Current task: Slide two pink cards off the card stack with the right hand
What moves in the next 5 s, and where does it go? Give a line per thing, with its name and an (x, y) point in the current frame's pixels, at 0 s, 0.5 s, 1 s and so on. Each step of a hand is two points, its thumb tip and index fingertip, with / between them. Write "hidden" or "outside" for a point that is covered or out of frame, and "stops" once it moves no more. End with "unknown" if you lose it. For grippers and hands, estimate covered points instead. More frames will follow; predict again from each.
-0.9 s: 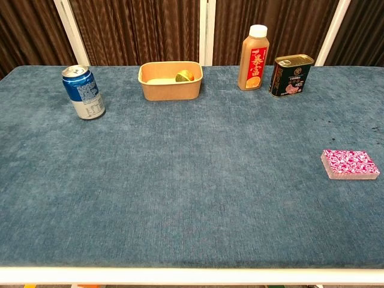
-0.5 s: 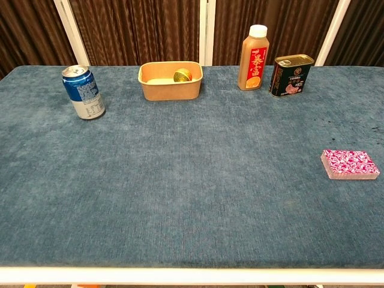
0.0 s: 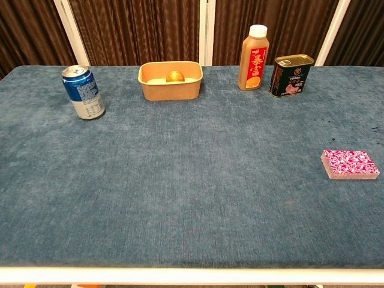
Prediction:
pink patterned cards: (350, 163) (350, 163) (350, 163) (350, 163) (350, 163) (350, 163) (350, 163) (350, 159) (343, 144) (307, 129) (287, 132)
orange and green ball: (175, 79) (165, 81) (164, 80) (171, 79) (176, 80) (173, 79) (169, 80) (172, 79) (173, 79) (169, 80) (169, 79)
right robot hand: outside outside (383, 174)/(355, 135) (369, 177)/(344, 140) (361, 179)/(338, 145) (356, 178)/(335, 149) (353, 177)/(335, 150) (352, 173)/(335, 146) (345, 157)/(329, 131) (310, 142)/(294, 118) (291, 144)/(275, 121)

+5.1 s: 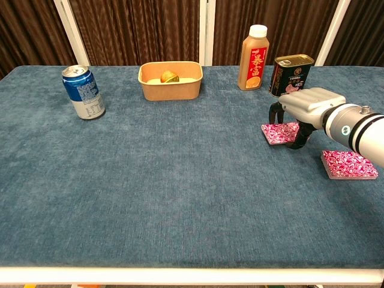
pink patterned cards: (349, 164) (349, 164) (349, 164) (349, 164) (349, 164) (350, 165) (350, 165) (350, 165) (349, 156) (344, 130) (335, 127)
right robot hand: (288, 145)/(272, 123) (296, 139)/(275, 108) (360, 168)/(329, 130) (375, 179)/(342, 141) (367, 182)/(338, 146) (359, 180)/(334, 151) (355, 179)/(334, 154) (355, 179)/(334, 153) (354, 170)/(333, 144) (348, 143)/(330, 118) (339, 138)/(323, 116)

